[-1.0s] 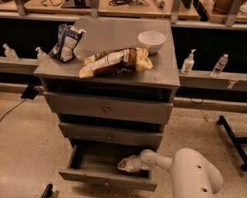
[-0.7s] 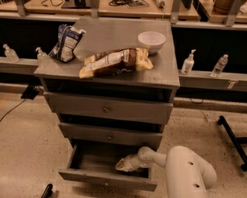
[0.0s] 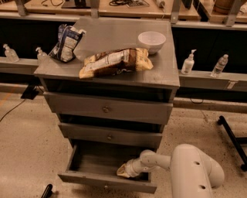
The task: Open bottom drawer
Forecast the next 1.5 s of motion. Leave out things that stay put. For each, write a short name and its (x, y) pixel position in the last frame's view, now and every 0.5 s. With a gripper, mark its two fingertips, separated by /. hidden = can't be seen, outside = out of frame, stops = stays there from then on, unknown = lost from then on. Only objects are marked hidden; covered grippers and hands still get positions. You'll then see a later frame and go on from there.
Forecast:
white robot gripper: (117, 172)/(117, 175) (117, 175)/(117, 178) (117, 178)/(117, 181) (119, 172)/(119, 175)

